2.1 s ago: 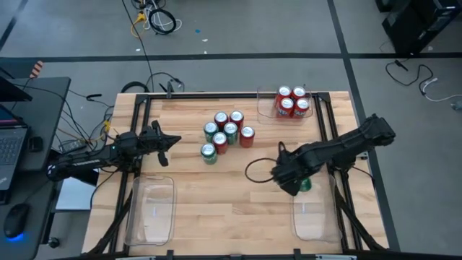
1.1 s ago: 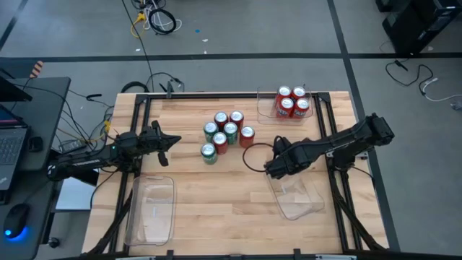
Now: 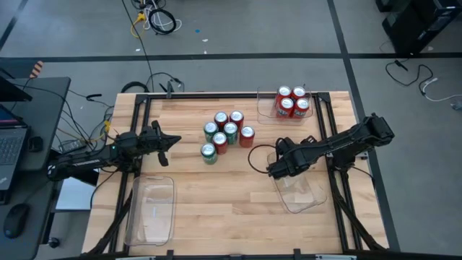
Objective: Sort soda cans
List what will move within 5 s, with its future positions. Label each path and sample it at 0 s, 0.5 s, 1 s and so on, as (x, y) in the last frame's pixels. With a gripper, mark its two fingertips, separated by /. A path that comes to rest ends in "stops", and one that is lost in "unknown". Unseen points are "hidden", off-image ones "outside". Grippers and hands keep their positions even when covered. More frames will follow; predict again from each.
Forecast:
robot's right gripper: (289, 159)/(302, 148) (263, 152)/(273, 138) (216, 157)/(219, 140) (205, 157)/(206, 141) (206, 163)/(206, 146) (206, 164)/(205, 152) (216, 168)/(217, 155) (245, 169)/(250, 155) (277, 166)/(286, 156) (295, 168)/(306, 161) (299, 167)/(310, 163)

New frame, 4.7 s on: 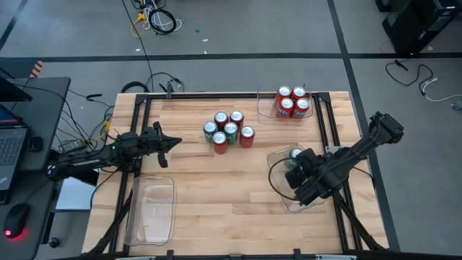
green soda can: (230, 133) (230, 133) (230, 133) (230, 133) (230, 133) (230, 133) (230, 133) (230, 139) (229, 146) (248, 159) (281, 171)
red soda can: (220, 143) (220, 143) (220, 143) (220, 143) (220, 143) (220, 143) (220, 143) (217, 145) (214, 148) stops
robot's left gripper: (182, 140)/(182, 140) (182, 140)/(182, 140) (182, 140)/(182, 140) (182, 140)/(182, 140) (182, 140)/(182, 140) (184, 140)/(184, 140) (194, 138)/(194, 138) (194, 134)/(194, 134) stops
robot's right gripper: (297, 167)/(308, 161) (298, 166)/(310, 162) (301, 169)/(318, 161) (288, 162)/(301, 151) (239, 142)/(244, 128) (232, 137)/(236, 121) (229, 138)/(233, 123) (229, 143)/(232, 129) (228, 148)/(230, 137) (247, 165)/(251, 153) (284, 174)/(292, 164)

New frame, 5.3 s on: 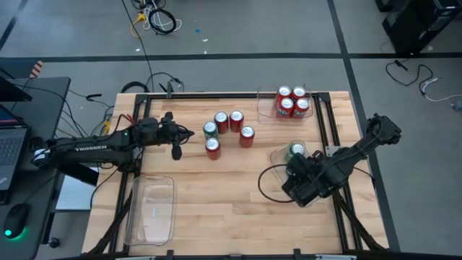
green soda can: (291, 173) (281, 176) (275, 177) hidden hidden hidden hidden hidden hidden (274, 174) (274, 174)
clear plastic tray: (302, 174) (293, 174) (288, 174) stops
robot's left gripper: (195, 132)/(195, 133) (194, 133)/(194, 133) (194, 134)/(194, 134) (194, 128)/(194, 128) (202, 125)/(202, 126) (207, 124)/(207, 126) (208, 123)/(211, 135) (208, 119)/(213, 133) (210, 120)/(213, 132) (209, 114)/(212, 126) (218, 113)/(219, 127)
robot's right gripper: (291, 177)/(300, 167) (278, 178)/(286, 169) (270, 177)/(278, 168) (271, 180)/(281, 168) (272, 179)/(281, 164) (267, 168)/(273, 152) (268, 167)/(272, 151) (267, 168)/(272, 151) (269, 166)/(274, 151) (283, 153)/(284, 152) (303, 161)/(303, 161)

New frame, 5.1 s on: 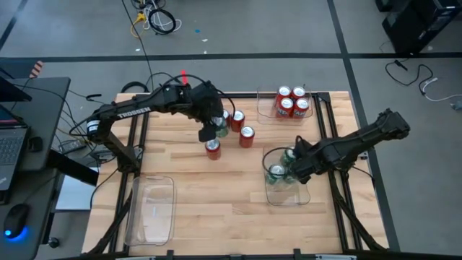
green soda can: (289, 156) (289, 156) (280, 157) (277, 157) (276, 157) (275, 157) (275, 157) (275, 157) (275, 157) (275, 157) hidden
green soda can: (293, 174) (293, 174) (284, 175) (281, 174) stops
green soda can: (274, 174) (274, 174) (265, 177) stops
green soda can: (220, 127) (222, 129) (232, 141) (252, 152) (257, 156) (258, 159) stops
clear plastic tray: (287, 174) (287, 174) (276, 176) stops
robot's left gripper: (218, 113)/(219, 127) (219, 115)/(221, 130) (231, 128)/(231, 142) (255, 141)/(252, 155) (259, 144)/(257, 157) (259, 148)/(257, 161) (260, 147)/(257, 163) (261, 137)/(257, 154) (243, 141)/(242, 148) (252, 140)/(252, 141) (260, 141)/(259, 142)
robot's right gripper: (309, 162)/(309, 162) (306, 163)/(306, 163) (293, 164)/(293, 164) (290, 162)/(290, 162) (295, 160)/(295, 160) (295, 160)/(295, 160) (295, 160)/(295, 160) (295, 160)/(295, 160) (286, 158)/(286, 158) (270, 153)/(270, 153) (260, 154)/(260, 154)

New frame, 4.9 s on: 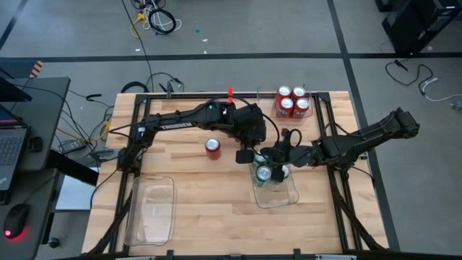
robot's left gripper: (259, 141)/(259, 142) (258, 138)/(258, 139) (262, 135)/(262, 136) (248, 154)/(248, 154) (255, 166)/(255, 166) (246, 169)/(246, 169) (209, 152)/(209, 152) (206, 142)/(206, 143) (211, 151)/(213, 154) (211, 140)/(217, 149) (209, 135)/(219, 149)
robot's right gripper: (261, 152)/(261, 152) (261, 158)/(261, 158) (269, 159)/(269, 159) (271, 166)/(271, 166) (272, 168)/(272, 168) (272, 167)/(272, 167) (269, 153)/(269, 153) (268, 144)/(268, 144) stops

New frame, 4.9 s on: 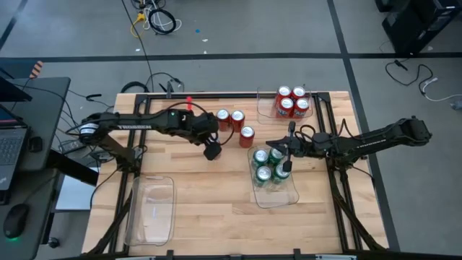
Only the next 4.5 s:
clear plastic tray: (151, 210) (151, 210) (151, 210) (151, 210) (151, 210) (151, 210) (151, 210) (154, 208) (172, 190) (187, 176)
robot's left gripper: (209, 135)/(219, 148) (208, 136)/(218, 150) (207, 139)/(216, 152) (210, 146)/(215, 155) (198, 151)/(203, 162) (176, 168)/(184, 178) (158, 192)/(169, 200) (159, 184)/(169, 192) (189, 155)/(198, 164) (181, 156)/(190, 164)

